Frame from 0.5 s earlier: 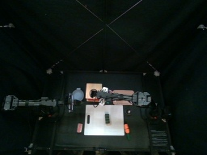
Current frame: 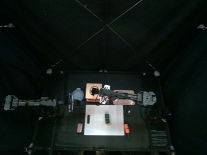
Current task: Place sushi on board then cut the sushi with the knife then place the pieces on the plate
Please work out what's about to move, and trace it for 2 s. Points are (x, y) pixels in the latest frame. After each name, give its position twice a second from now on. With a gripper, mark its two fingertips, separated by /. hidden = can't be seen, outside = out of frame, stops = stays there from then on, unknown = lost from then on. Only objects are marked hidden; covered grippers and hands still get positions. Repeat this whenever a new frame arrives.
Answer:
red plastic knife: hidden hidden (106, 100) (106, 105) (106, 109)
robot's left gripper: (83, 103)/(83, 103) (84, 102)/(84, 102) (84, 100)/(84, 101) (86, 98)/(86, 105) (93, 104)/(92, 112)
robot's right gripper: (107, 96)/(107, 96) (113, 92)/(113, 91) (112, 99)/(112, 98) (113, 107)/(113, 106) (113, 109)/(113, 109)

